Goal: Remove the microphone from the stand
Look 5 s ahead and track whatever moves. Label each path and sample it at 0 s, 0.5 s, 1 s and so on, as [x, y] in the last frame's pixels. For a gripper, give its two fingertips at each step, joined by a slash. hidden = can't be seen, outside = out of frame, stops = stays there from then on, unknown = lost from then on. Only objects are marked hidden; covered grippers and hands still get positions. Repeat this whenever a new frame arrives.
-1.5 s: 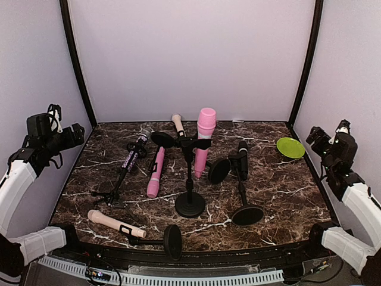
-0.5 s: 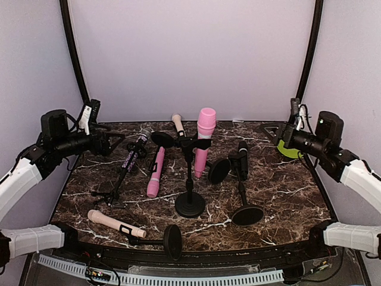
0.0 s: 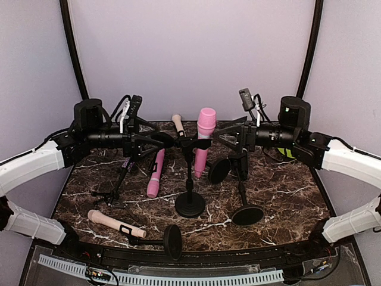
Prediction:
large pink microphone: [204, 141] [206, 142] [207, 144] [210, 145] [210, 144] [211, 145] [212, 145] [213, 144] [215, 143] [220, 135] [227, 122]
black round-base microphone stand: [190, 182] [192, 182] [193, 183] [194, 183] [194, 183] [194, 183] [194, 182] [195, 182] [196, 181] [204, 178] [205, 162]
robot's left gripper: [159, 130]/[163, 146] [177, 149]/[181, 169] [183, 150]/[188, 165] [184, 150]/[189, 163] [184, 152]/[189, 165] [184, 152]/[189, 165] [185, 156]/[189, 169] [185, 156]/[189, 169] [185, 156]/[190, 169] [189, 168]/[195, 183] [198, 177]/[207, 192]
robot's right gripper: [213, 136]/[220, 128] [194, 145]/[202, 133] [192, 151]/[200, 138] [199, 154]/[207, 142] [199, 154]/[209, 141] [202, 149]/[209, 134] [202, 148]/[204, 137] [204, 146]/[205, 139] [209, 143]/[212, 136] [214, 127]/[219, 124] [221, 112]/[227, 111]

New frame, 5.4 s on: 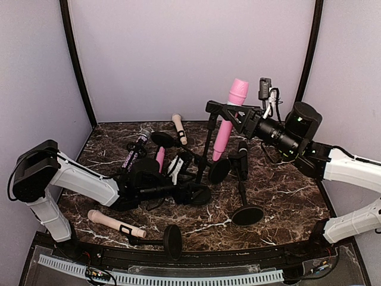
large pink microphone: [229, 117] [230, 116] [230, 116] [221, 115] [206, 96] [196, 89] [187, 83] [184, 81] [187, 79] [191, 78] [196, 73]
black round-base microphone stand: [204, 159] [204, 158] [204, 158] [198, 157] [188, 143] [179, 138] [169, 133] [167, 132] [168, 131] [170, 131] [174, 132]
robot's left gripper: [195, 176]/[206, 188] [199, 175]/[207, 182] [204, 178]/[207, 181] [199, 179]/[201, 182] [194, 167]/[197, 169] [178, 149]/[181, 150] [173, 155]/[175, 157] [175, 159]/[176, 161] [176, 159]/[178, 161] [179, 162]/[179, 165] [183, 168]/[181, 171]
robot's right gripper: [224, 107]/[230, 106] [224, 105]/[230, 105] [224, 106]/[230, 105] [233, 97]/[245, 97] [238, 121]/[250, 119] [205, 147]/[218, 144] [187, 144]/[198, 141] [167, 139]/[176, 137] [162, 140]/[167, 138] [164, 142]/[167, 140] [170, 147]/[169, 143]

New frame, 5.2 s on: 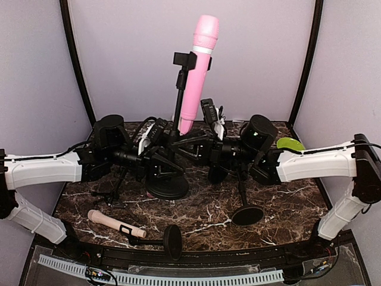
large pink microphone: [198, 71] [186, 67] [188, 74] [191, 80] [192, 80] [190, 80] [188, 79] [187, 81] [189, 101] [196, 117] [208, 129]
black round-base microphone stand: [176, 132] [165, 123] [166, 125] [169, 129] [170, 131] [171, 132] [171, 134] [172, 138] [176, 151] [180, 162] [184, 169]
robot's left gripper: [184, 168]/[182, 171] [175, 151]/[177, 154] [174, 154]/[176, 156] [175, 157]/[177, 159] [176, 159]/[178, 161] [179, 162]/[180, 165] [186, 172]/[184, 175] [182, 163]/[181, 166] [182, 164]/[181, 168] [191, 185]/[190, 189] [192, 186]/[191, 190]
robot's right gripper: [172, 148]/[171, 144] [182, 141]/[187, 136] [171, 143]/[180, 141] [166, 134]/[174, 134] [164, 135]/[169, 134] [169, 137]/[171, 135] [174, 143]/[174, 140] [186, 143]/[185, 134] [189, 138]/[192, 128] [212, 116]/[205, 105] [219, 118]/[208, 107]

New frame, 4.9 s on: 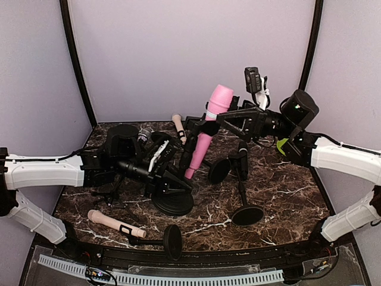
large pink microphone: [207, 128] [214, 131] [212, 128] [214, 131] [216, 137] [221, 148] [230, 163] [228, 170] [226, 171] [225, 171] [221, 171]
black round-base microphone stand: [184, 170] [186, 163] [185, 163] [185, 165] [188, 167] [195, 173] [206, 184] [208, 191] [208, 192] [206, 192] [202, 192]
robot's left gripper: [192, 187]/[191, 190] [192, 178]/[192, 182] [192, 179]/[192, 183] [192, 180]/[192, 184] [192, 180]/[192, 184] [202, 186]/[203, 190] [210, 194]/[212, 198] [211, 199]/[212, 202] [211, 196]/[216, 208] [200, 187]/[209, 206] [186, 178]/[195, 197]
robot's right gripper: [217, 118]/[207, 106] [236, 122]/[222, 108] [232, 113]/[226, 104] [227, 118]/[216, 107] [215, 115]/[211, 110] [217, 132]/[217, 125] [221, 149]/[224, 142] [219, 157]/[223, 151] [217, 156]/[222, 150] [217, 156]/[222, 150] [211, 160]/[216, 152]

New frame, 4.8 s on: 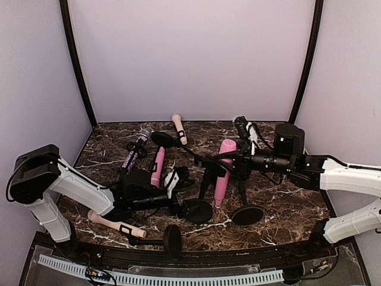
large pink microphone: [224, 171] [216, 172] [194, 162] [196, 162] [200, 163] [204, 166] [206, 167] stops
black round-base microphone stand: [205, 192] [198, 192] [193, 195] stops
robot's left gripper: [194, 182]/[204, 202] [179, 157]/[185, 176] [182, 153]/[183, 173] [184, 158]/[184, 178] [191, 164]/[190, 181] [198, 167]/[195, 182] [199, 167]/[196, 182] [194, 164]/[196, 182] [193, 163]/[200, 184] [192, 164]/[197, 182] [192, 165]/[196, 178]
robot's right gripper: [215, 158]/[220, 151] [205, 162]/[210, 153] [201, 168]/[211, 153] [198, 161]/[210, 146] [185, 155]/[195, 141] [196, 159]/[203, 145] [192, 164]/[199, 154] [198, 157]/[205, 151] [195, 158]/[203, 151] stops

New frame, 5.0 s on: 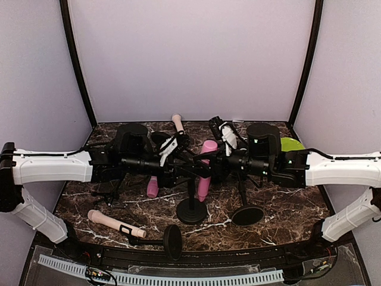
large pink microphone: [206, 169] [207, 169] [232, 149] [260, 157] [285, 166] [282, 172] [277, 175] [272, 178] [269, 179] [267, 178] [264, 178]
robot's left gripper: [192, 165]/[195, 178] [193, 167]/[195, 176] [194, 167]/[196, 175] [198, 168]/[200, 176] [196, 161]/[200, 180] [168, 132]/[179, 148] [134, 124]/[152, 130] [132, 122]/[150, 129] stops
robot's right gripper: [195, 158]/[203, 151] [196, 158]/[204, 151] [222, 136]/[232, 130] [266, 134]/[277, 133] [277, 150]/[288, 150] [274, 154]/[284, 154] [263, 164]/[272, 164] [261, 162]/[271, 163] [258, 160]/[273, 162] [258, 145]/[274, 148] [226, 150]/[241, 146]

